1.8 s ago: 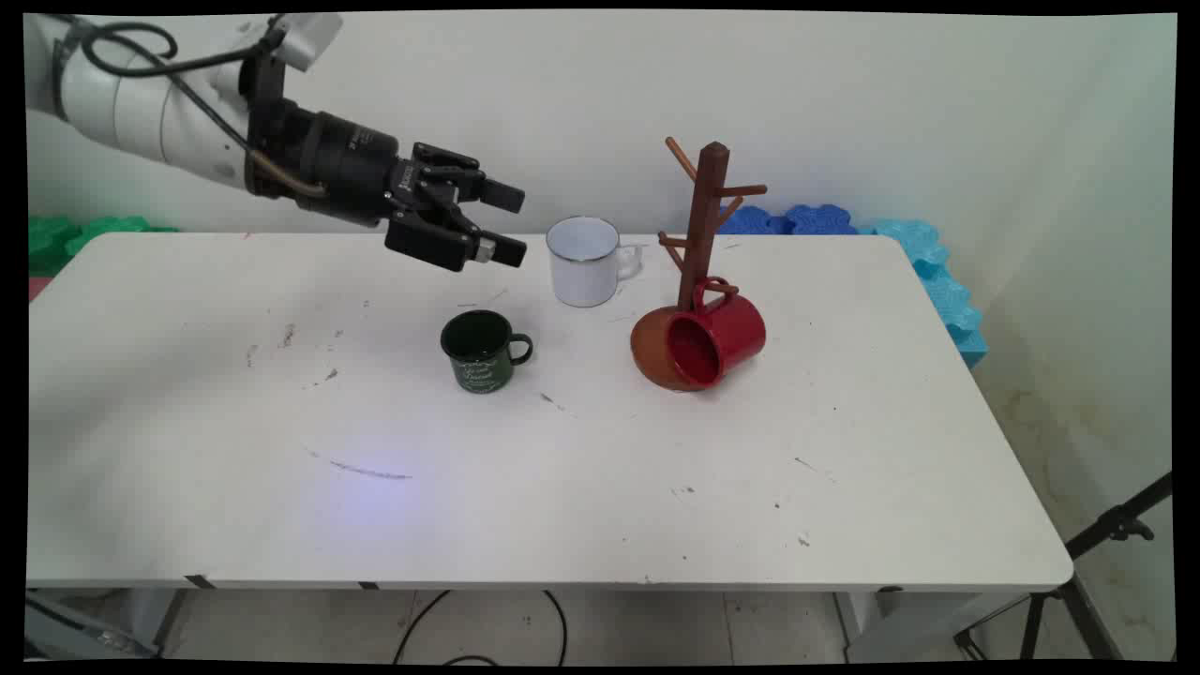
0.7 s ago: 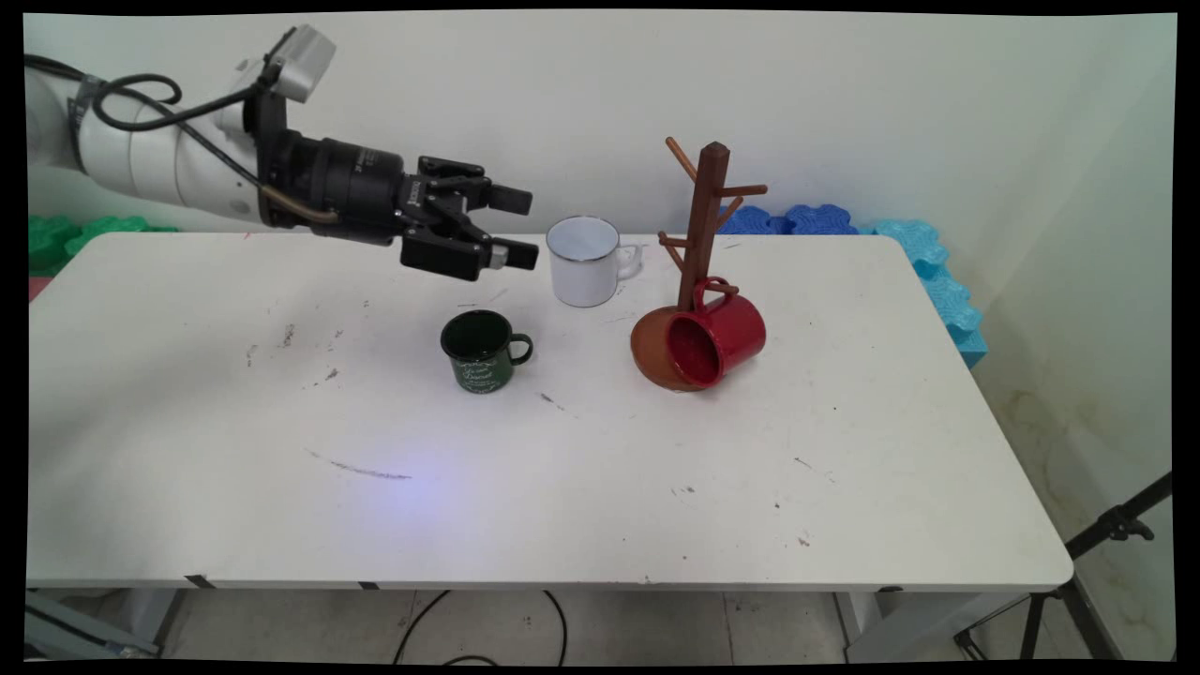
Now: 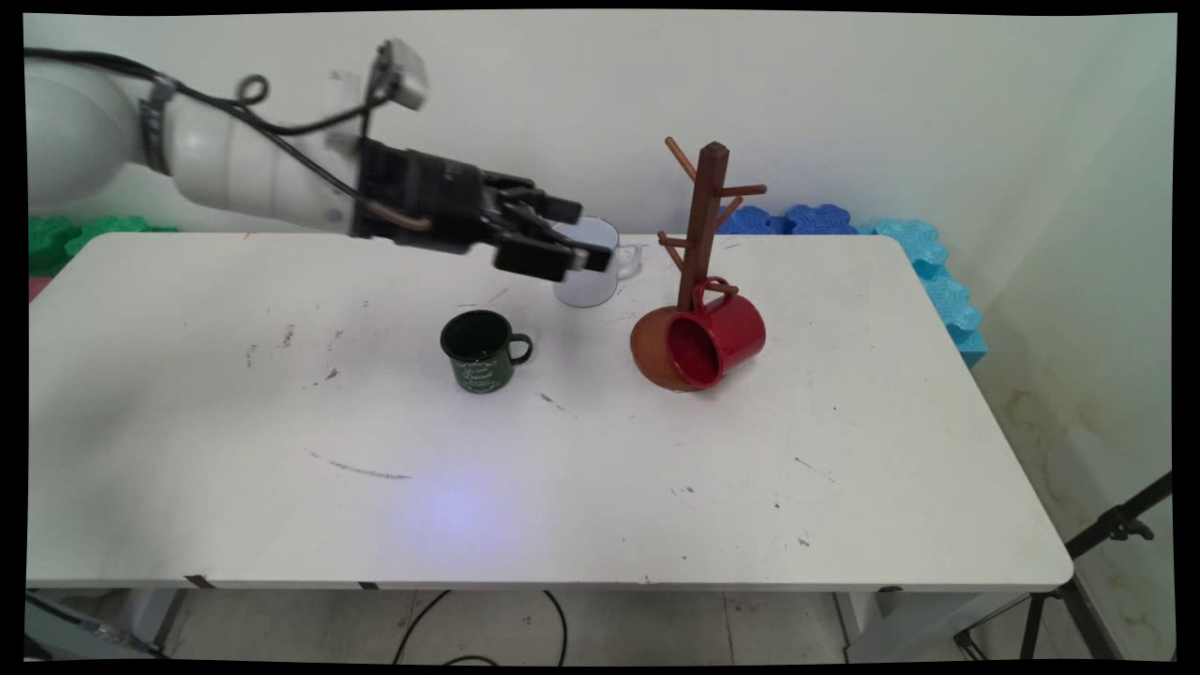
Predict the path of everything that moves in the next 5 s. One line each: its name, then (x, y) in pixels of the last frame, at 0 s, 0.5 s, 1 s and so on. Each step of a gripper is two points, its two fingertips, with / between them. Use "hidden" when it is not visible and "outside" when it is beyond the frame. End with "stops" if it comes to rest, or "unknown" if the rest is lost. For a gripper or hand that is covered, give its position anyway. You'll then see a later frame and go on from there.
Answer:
robot gripper: (609, 261)/(579, 214) (648, 289)/(607, 247) (673, 318)/(629, 277) (698, 347)/(649, 306) (714, 369)/(665, 328) (730, 390)/(680, 349) (743, 389)/(692, 351) (754, 384)/(703, 350) (756, 374)/(713, 347) (748, 362)/(731, 352) (757, 357)/(746, 350)

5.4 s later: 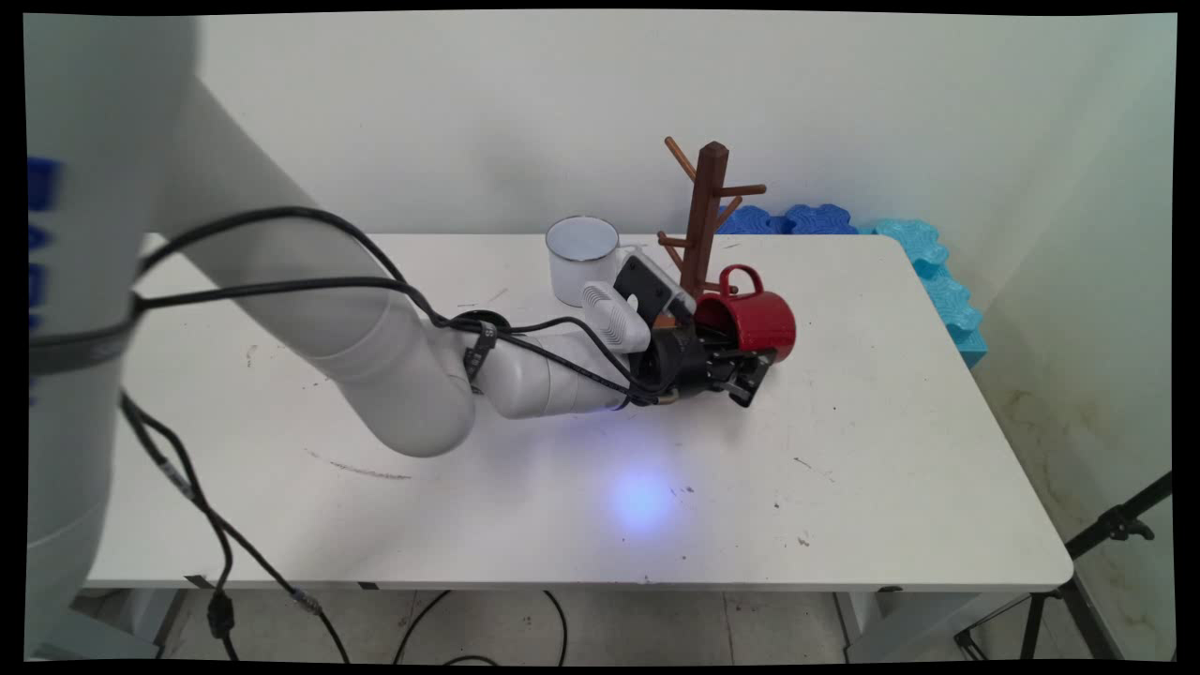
red mug: (744, 323) (757, 319) (737, 311) (716, 303) (695, 303) (671, 338) (611, 324) (536, 305) (485, 308) (463, 325) (450, 347)
robot gripper: (769, 354)/(757, 347) (785, 354)/(773, 347) (764, 349)/(754, 341) (742, 344)/(732, 335) (718, 347)/(709, 337) (679, 389)/(674, 378) (606, 376)/(604, 365) (523, 354)/(523, 343) (471, 354)/(472, 343) (447, 370)/(449, 358) (433, 390)/(435, 379)

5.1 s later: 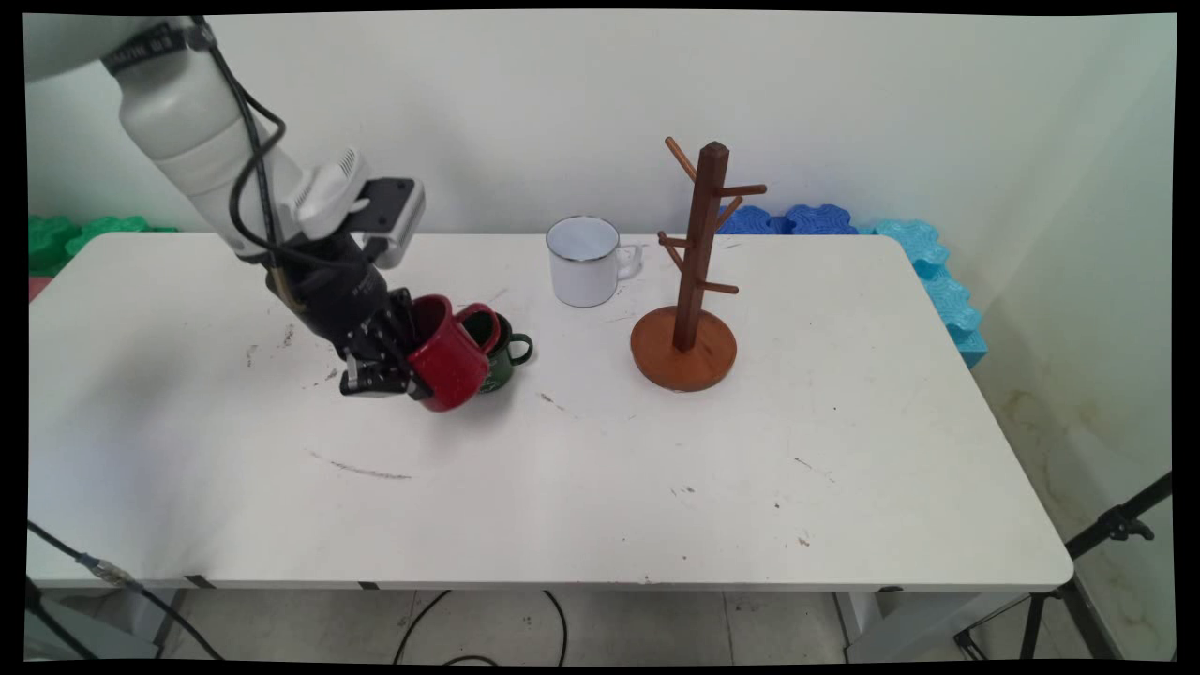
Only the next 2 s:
red mug: (446, 352) (456, 375) (465, 391) (472, 400) (480, 411)
robot gripper: (429, 396)/(431, 384) (438, 418)/(440, 407) (448, 434)/(450, 423) (457, 444)/(459, 432) (462, 452)/(466, 431)

